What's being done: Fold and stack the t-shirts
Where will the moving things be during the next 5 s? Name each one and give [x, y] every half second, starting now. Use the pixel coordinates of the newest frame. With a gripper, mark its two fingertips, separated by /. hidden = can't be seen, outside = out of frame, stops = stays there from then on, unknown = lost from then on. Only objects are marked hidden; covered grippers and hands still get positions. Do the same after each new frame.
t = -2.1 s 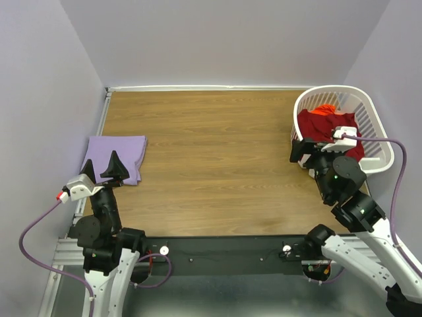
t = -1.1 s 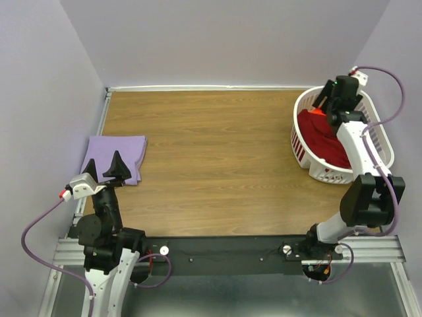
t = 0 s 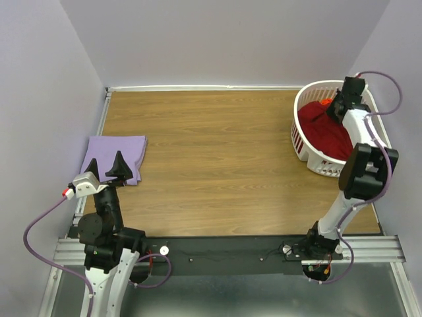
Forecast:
dark red t-shirt: [330, 130] [331, 104] [326, 106] [329, 138] [329, 136] [332, 120] [339, 80] [295, 83] [237, 109] [208, 134] [222, 138]
orange t-shirt: [323, 116] [315, 117] hidden [315, 121] [315, 121] [315, 120] [316, 119] [325, 114] stops
robot's left gripper: [95, 157]/[117, 150] [95, 157]/[117, 150] [95, 158]/[117, 151] [96, 157]/[119, 151] [97, 157]/[119, 151] [96, 157]/[119, 151] [96, 157]/[119, 150] [96, 157]/[119, 150] [96, 157]/[119, 151] [103, 153]/[126, 148] [137, 143]/[156, 140]
robot's right gripper: [330, 114]/[330, 114] [348, 72]/[348, 72] [346, 82]/[346, 82] [330, 117]/[349, 128] [319, 126]/[333, 134] [336, 111]/[336, 111] outside outside [200, 24]/[200, 24] [255, 93]/[255, 93] [256, 118]/[274, 117]

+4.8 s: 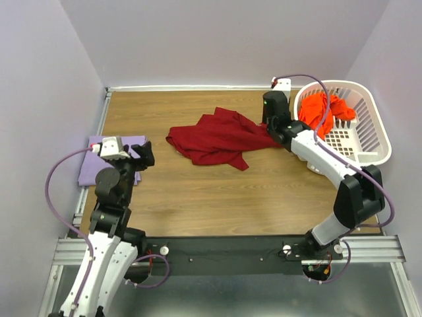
dark red t-shirt: [222, 138] [224, 138] [224, 138] [224, 139] [216, 146] [215, 150] [215, 150] [215, 150] [215, 150] [215, 147] [208, 149]
robot's left gripper: [128, 144]/[148, 141] [137, 142]/[157, 140] [135, 145]/[156, 143] [135, 142]/[155, 141] [134, 142]/[154, 141] [138, 144]/[158, 142] [159, 164]/[175, 160] [176, 182]/[192, 177] [170, 192]/[185, 185] [178, 168]/[178, 168] [154, 147]/[154, 147]
robot's right gripper: [269, 112]/[278, 113] [232, 144]/[247, 137] [215, 166]/[227, 157] [213, 163]/[214, 162] [186, 163]/[186, 163] [203, 151]/[212, 148] [236, 140]/[244, 140] [243, 132]/[254, 133] [236, 166]/[248, 164] [245, 174]/[257, 172] [245, 168]/[258, 166]

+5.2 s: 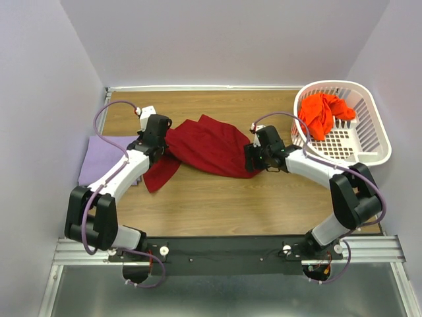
dark red t-shirt: [203, 151] [203, 151] [215, 155] [220, 160] [214, 166] [213, 164] [216, 159] [218, 157] [222, 157] [231, 158] [239, 157]
robot's left gripper: [155, 143]/[155, 143] [154, 147]/[154, 147] [140, 137]/[140, 137] [151, 132]/[151, 132] [166, 119]/[166, 119] [163, 129]/[163, 129] [162, 128]/[162, 128] [156, 127]/[168, 125] [133, 128]/[148, 124] [141, 152]/[153, 149] [168, 170]/[179, 169]
robot's right gripper: [246, 167]/[258, 164] [246, 170]/[251, 168] [278, 128]/[278, 128] [265, 123]/[271, 122] [240, 146]/[251, 144] [246, 181]/[254, 181] [274, 151]/[279, 152] [212, 166]/[220, 162] [191, 181]/[196, 177] [225, 178]/[229, 177] [230, 174]/[241, 169]

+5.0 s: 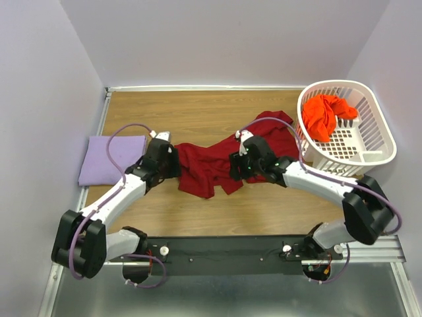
dark red t-shirt: [239, 157] [239, 157] [239, 157] [239, 157] [239, 157] [239, 157] [239, 157] [227, 156] [215, 156] [207, 157] [207, 157]
robot's left gripper: [168, 170]/[180, 169] [173, 179]/[188, 178] [181, 182]/[192, 182] [184, 185]/[190, 186] [185, 187]/[188, 187] [186, 183]/[189, 182] [188, 183]/[188, 183] [152, 156]/[152, 156] [117, 142]/[117, 142] [124, 146]/[124, 146] [123, 144]/[123, 144]
robot's right gripper: [230, 174]/[241, 169] [238, 172]/[251, 166] [241, 171]/[253, 165] [241, 170]/[254, 165] [242, 171]/[255, 166] [242, 171]/[255, 166] [242, 172]/[255, 166] [247, 173]/[260, 169] [257, 175]/[270, 174] [258, 188]/[270, 188] [255, 191]/[264, 191]

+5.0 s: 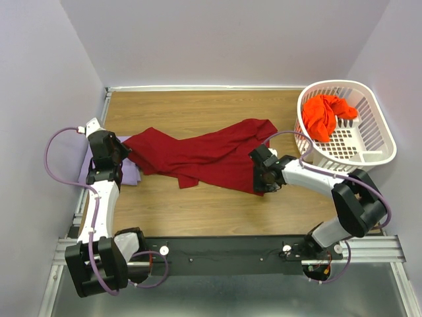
dark red t-shirt: [207, 157] [207, 157] [193, 125] [185, 95] [203, 164] [208, 189] [215, 188] [217, 183] [218, 188] [218, 193] [218, 194]
robot's left gripper: [123, 144]/[123, 144] [123, 144]/[123, 144] [108, 72]/[108, 72] [47, 48]/[47, 48] [25, 68]/[25, 68] [132, 87]/[132, 87] [149, 104]/[149, 104] [147, 104]/[147, 104] [144, 133]/[144, 133] [143, 151]/[143, 151] [144, 162]/[144, 162]
robot's right gripper: [255, 191]/[264, 191] [260, 192]/[260, 192] [287, 99]/[287, 99] [348, 65]/[348, 65] [371, 79]/[371, 79] [293, 118]/[293, 118] [285, 124]/[285, 124] [286, 121]/[286, 121] [289, 128]/[289, 128] [291, 145]/[291, 145] [294, 151]/[294, 151]

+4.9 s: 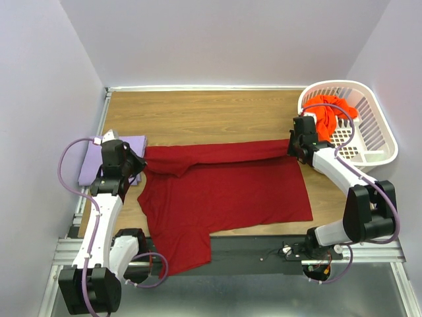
robot's left gripper: [144, 160]/[144, 160] [148, 171]/[148, 171] [150, 172]/[150, 172] [151, 170]/[151, 170] [149, 151]/[149, 151] [151, 151]/[151, 151] [151, 151]/[151, 151] [152, 150]/[152, 150] [149, 150]/[149, 150] [147, 165]/[147, 165] [150, 179]/[150, 179]
robot's right gripper: [293, 150]/[293, 150] [294, 154]/[294, 154] [288, 156]/[295, 157] [246, 161]/[256, 158] [201, 178]/[205, 173] [182, 180]/[185, 174] [178, 180]/[180, 175] [179, 176]/[179, 176] [183, 177]/[183, 177] [189, 182]/[189, 182] [192, 185]/[192, 185]

